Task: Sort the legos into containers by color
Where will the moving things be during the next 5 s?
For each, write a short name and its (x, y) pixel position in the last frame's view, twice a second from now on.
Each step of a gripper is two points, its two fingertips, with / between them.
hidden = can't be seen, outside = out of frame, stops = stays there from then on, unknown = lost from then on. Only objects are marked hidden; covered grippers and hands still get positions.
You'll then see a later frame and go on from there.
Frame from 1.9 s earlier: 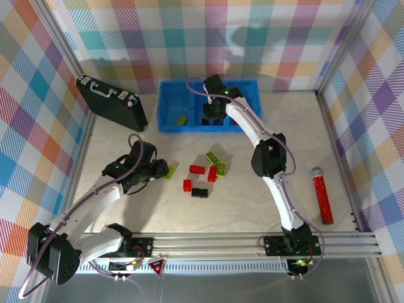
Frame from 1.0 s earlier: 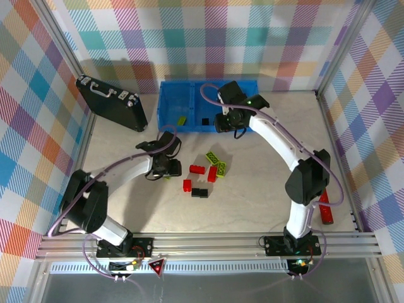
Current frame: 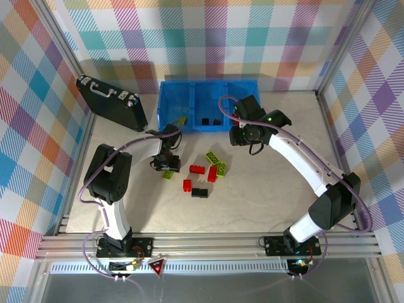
lime green lego brick: (169, 172) (170, 159) (171, 147) (172, 133) (171, 123) (174, 108) (178, 113) (174, 116) hidden (172, 117) (172, 117)
robot's left gripper: (165, 170)/(174, 171) (166, 170)/(172, 171) (168, 156)/(174, 156) (169, 129)/(174, 129) (167, 120)/(173, 120) (170, 104)/(175, 103) (174, 106)/(180, 105) (172, 113)/(181, 112) (162, 126)/(171, 124) (151, 149)/(161, 148) (147, 150)/(158, 150)
robot's right gripper: (235, 139)/(245, 137) (235, 139)/(245, 138) (237, 140)/(247, 138) (240, 145)/(251, 144) (240, 147)/(251, 145) (242, 149)/(253, 148) (246, 151)/(257, 149) (244, 152)/(254, 151) (227, 167)/(236, 165) (220, 170)/(230, 170) (216, 163)/(226, 163)

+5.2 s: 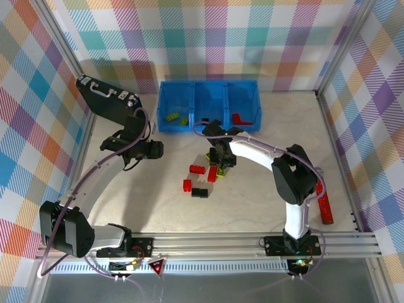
lime green lego brick: (221, 169) (221, 169) (221, 169) (221, 169) (221, 170) (220, 157) (196, 130) (180, 114) (178, 116) (175, 118) (172, 118)
robot's left gripper: (148, 149)/(159, 150) (148, 150)/(159, 150) (149, 150)/(160, 150) (149, 150)/(160, 150) (149, 150)/(160, 150) (155, 157)/(165, 154) (160, 165)/(169, 161) (163, 165)/(172, 162) (163, 168)/(173, 165) (160, 166)/(169, 163) (169, 170)/(179, 168)
robot's right gripper: (215, 163)/(225, 164) (217, 164)/(227, 165) (218, 164)/(228, 166) (218, 165)/(227, 166) (218, 166)/(226, 167) (220, 153)/(226, 154) (189, 118)/(195, 117) (176, 109)/(181, 108) (174, 106)/(181, 104) (174, 98)/(183, 96) (189, 107)/(200, 104)

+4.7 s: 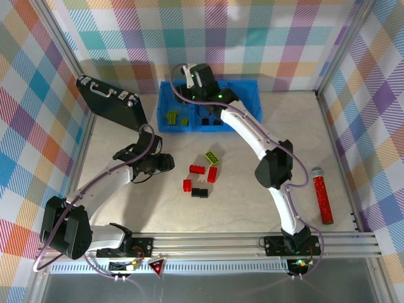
small red lego brick: (187, 186) (187, 186) (187, 186) (187, 186) (191, 178) hidden hidden hidden hidden hidden (237, 115)
robot's left gripper: (161, 167)/(171, 164) (176, 170)/(186, 170) (179, 180)/(190, 180) (182, 186)/(190, 186) (187, 177)/(194, 177) (212, 149)/(218, 150) (233, 125)/(239, 126) (234, 114)/(242, 115) (235, 111)/(245, 112) (229, 107)/(239, 108) (205, 133)/(215, 134)
robot's right gripper: (177, 91)/(188, 88) (202, 123)/(213, 120) (227, 139)/(239, 138) (228, 146)/(240, 146) (228, 148)/(240, 148) (252, 147)/(264, 150) (261, 153)/(273, 156) (261, 155)/(273, 158) (260, 157)/(272, 160) (251, 157)/(262, 160) (237, 163)/(247, 165)

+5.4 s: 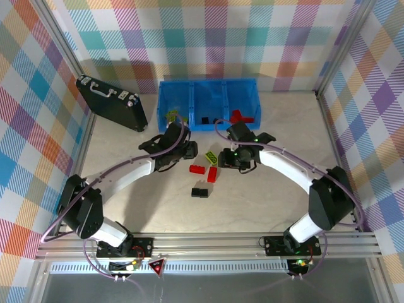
black square lego brick: (204, 193) (204, 193) (204, 193) (204, 193) (204, 193) (205, 193) (208, 194) (209, 193) (210, 192) (212, 180) (213, 148)
robot's left gripper: (183, 149)/(193, 148) (164, 162)/(173, 159) (163, 163)/(172, 160) (163, 165)/(172, 161) (162, 165)/(171, 162) (163, 165)/(172, 162) (163, 165)/(172, 161) (163, 165)/(172, 162) (163, 165)/(172, 162) (166, 163)/(174, 160) (165, 162)/(174, 159)
robot's right gripper: (221, 165)/(231, 166) (211, 169)/(221, 169) (204, 174)/(214, 173) (204, 192)/(214, 190) (200, 191)/(210, 190) (201, 193)/(211, 191) (205, 192)/(215, 191) (203, 193)/(215, 192) (206, 193)/(214, 193) (209, 184)/(217, 183) (212, 149)/(219, 149)

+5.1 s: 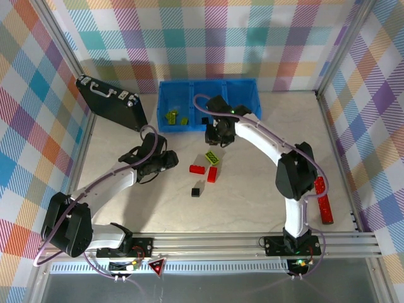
black square lego brick: (213, 142) (206, 120) (204, 120) (202, 122) hidden hidden (201, 122) (201, 122) hidden hidden hidden
long red lego brick: (197, 169) (197, 169) (197, 169) (197, 169) (197, 169) (197, 169) (197, 169) (198, 169) (200, 159) (209, 143) (229, 125)
robot's left gripper: (165, 162)/(174, 159) (163, 165)/(172, 161) (163, 163)/(171, 160) (162, 164)/(171, 161) (161, 162)/(170, 159) (158, 162)/(167, 158) (155, 163)/(164, 159) (155, 163)/(164, 160) (155, 164)/(164, 160) (160, 167)/(169, 163) (161, 167)/(170, 163)
robot's right gripper: (210, 141)/(217, 141) (204, 117)/(211, 117) (201, 115)/(210, 114) (203, 117)/(212, 115) (201, 154)/(210, 152) (198, 170)/(205, 164) (194, 171)/(200, 164) (196, 172)/(199, 168) (196, 165)/(199, 162) (212, 135)/(217, 132) (236, 110)/(241, 109)

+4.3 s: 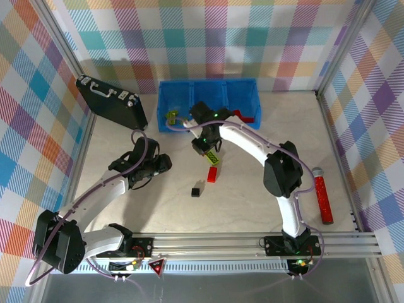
long red lego brick: (201, 150) (221, 132) (241, 114) stops
robot's left gripper: (158, 166)/(167, 162) (161, 167)/(170, 164) (161, 165)/(170, 162) (161, 164)/(170, 160) (162, 165)/(171, 161) (171, 171)/(180, 169) (183, 181)/(194, 181) (186, 189)/(198, 189) (191, 192)/(201, 192) (193, 192)/(202, 192) (196, 189)/(202, 189)
robot's right gripper: (200, 150)/(204, 147) (234, 113)/(238, 112) (239, 114)/(243, 113) (241, 107)/(248, 105) (244, 103)/(251, 101) (244, 110)/(252, 109) (250, 122)/(259, 122) (251, 128)/(260, 128) stops

